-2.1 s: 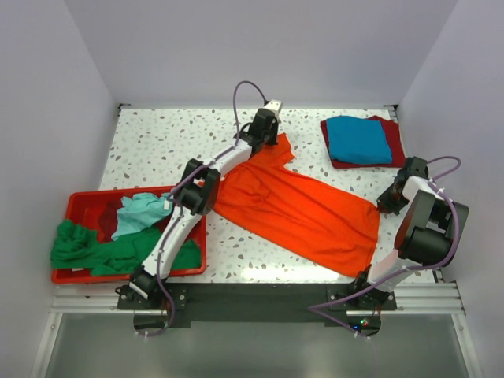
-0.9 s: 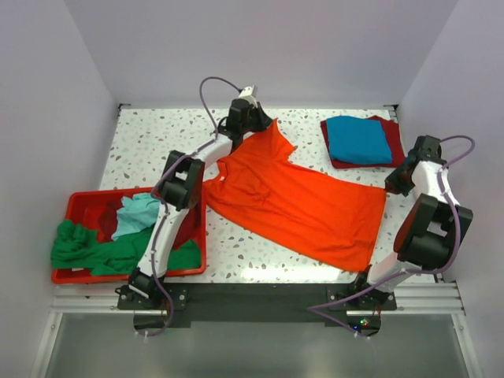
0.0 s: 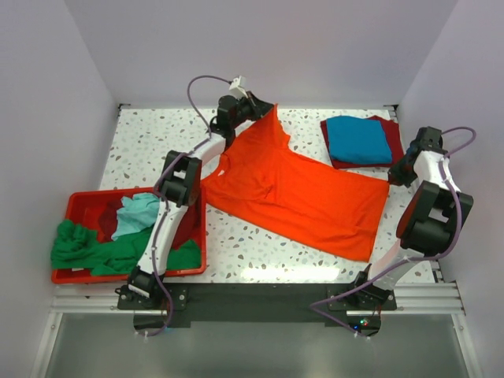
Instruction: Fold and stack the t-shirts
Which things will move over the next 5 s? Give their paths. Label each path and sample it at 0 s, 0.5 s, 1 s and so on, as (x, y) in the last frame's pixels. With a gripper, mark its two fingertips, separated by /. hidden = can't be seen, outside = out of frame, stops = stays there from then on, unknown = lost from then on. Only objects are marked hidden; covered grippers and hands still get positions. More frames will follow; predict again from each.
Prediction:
orange t-shirt: (297, 191) (295, 195) (292, 197) (290, 202) (288, 207) (288, 207) (288, 207) (294, 204) stops
robot's left gripper: (273, 104)/(273, 104) (258, 122)/(258, 122) (245, 135)/(245, 135) (227, 146)/(227, 146) (219, 164)/(219, 164) (213, 162)/(223, 163) (236, 167)/(246, 167) (244, 165)/(254, 165) (237, 131)/(248, 130) (236, 144)/(245, 144) (240, 143)/(241, 143)
robot's right gripper: (390, 182)/(390, 182) (384, 194)/(384, 194) (381, 207)/(381, 207) (381, 219)/(381, 219) (379, 225)/(379, 225) (368, 218)/(375, 225) (354, 217)/(360, 222) (361, 209)/(366, 215) stops

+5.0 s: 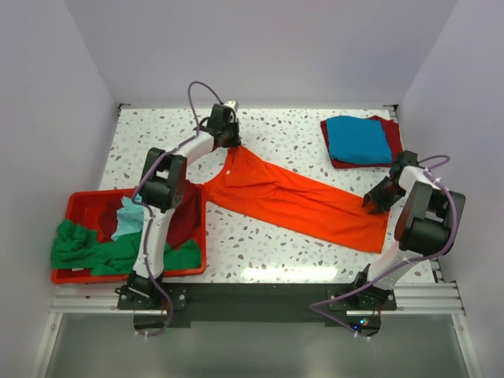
robot's left gripper: (240, 143)/(240, 143) (228, 143)/(228, 143) (223, 136)/(233, 135) (260, 148)/(272, 151) (259, 155)/(270, 157) (259, 161)/(269, 163) (264, 166)/(264, 166) (265, 169)/(265, 169) (260, 174)/(260, 174) (262, 179)/(262, 179) (259, 186)/(259, 187)

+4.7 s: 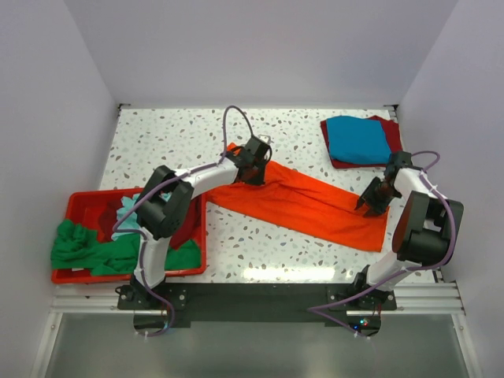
robot's left gripper: (260, 182)/(261, 182) (258, 188)/(261, 189) (261, 191)/(266, 191) (269, 192)/(279, 192) (233, 164)/(244, 161) (246, 159)/(257, 156) (238, 155)/(248, 150) (243, 143)/(253, 139) (244, 138)/(255, 135) (241, 142)/(250, 138) (241, 142)/(250, 138)
robot's right gripper: (356, 209)/(363, 215) (355, 211)/(362, 217) (354, 212)/(361, 218) (353, 212)/(360, 217) (339, 199)/(347, 204) (338, 194)/(346, 199) (343, 195)/(350, 200) (345, 186)/(353, 191) (370, 199)/(377, 205) (376, 205)/(383, 211) (377, 210)/(382, 214)

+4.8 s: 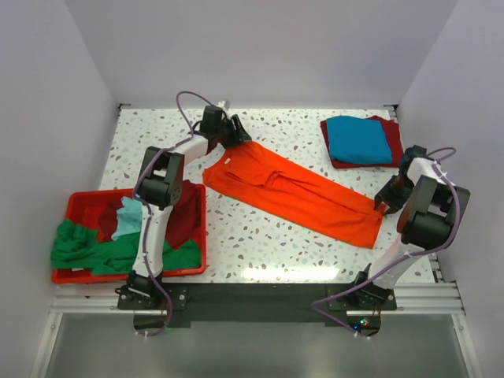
robot's left gripper: (241, 142)/(250, 138) (241, 142)/(250, 138) (239, 140)/(249, 137) (265, 138)/(276, 137) (275, 158)/(285, 159) (264, 166)/(275, 166) (256, 162)/(267, 162) stops
robot's right gripper: (376, 209)/(383, 214) (380, 212)/(380, 212) (380, 217)/(380, 217) (377, 218)/(383, 223) (375, 211)/(383, 218) (371, 209)/(378, 216) (371, 212)/(378, 219) (369, 201)/(376, 208) (365, 205)/(372, 211) (362, 207)/(369, 214) (357, 214)/(364, 221)

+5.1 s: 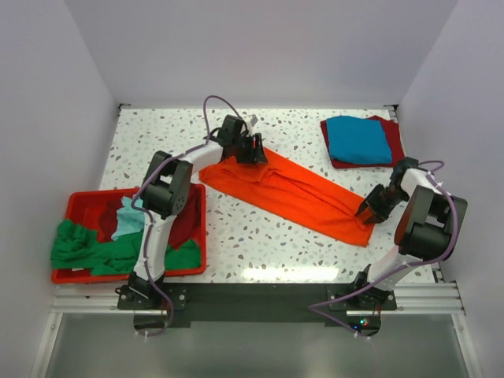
robot's left gripper: (256, 162)/(267, 161) (251, 159)/(262, 158) (251, 159)/(262, 158) (251, 159)/(262, 158) (251, 159)/(262, 158) (251, 159)/(262, 158) (252, 158)/(265, 156) (240, 148)/(254, 145) (232, 160)/(246, 156) (246, 140)/(258, 137) (251, 136)/(263, 134)
robot's right gripper: (356, 216)/(363, 222) (355, 221)/(363, 227) (347, 214)/(356, 219) (351, 218)/(358, 221) (353, 223)/(353, 223) (356, 225)/(356, 225) (354, 216)/(365, 220) (341, 197)/(351, 202) (338, 205)/(348, 209) (332, 216)/(342, 221) (329, 221)/(340, 226)

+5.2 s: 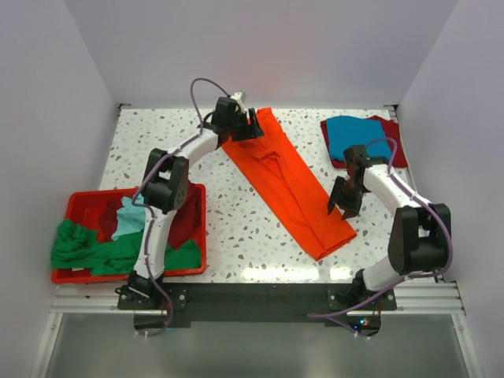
orange t-shirt: (289, 184) (288, 184) (282, 184) (268, 184) stops
robot's left gripper: (250, 136)/(264, 133) (250, 154)/(263, 149) (248, 148)/(261, 144) (251, 138)/(264, 137) (252, 141)/(266, 141) (238, 171)/(254, 173) (223, 210)/(239, 213) (226, 237)/(241, 239) (227, 254)/(243, 255) (230, 254)/(245, 255) (239, 257)/(246, 257)
robot's right gripper: (329, 214)/(340, 219) (325, 226)/(336, 230) (308, 234)/(320, 237) (271, 243)/(283, 245) (271, 238)/(286, 239) (280, 247)/(293, 246) (285, 252)/(291, 252) (287, 256)/(294, 256) (284, 256)/(294, 255) (283, 256)/(291, 256) (288, 260)/(291, 260)

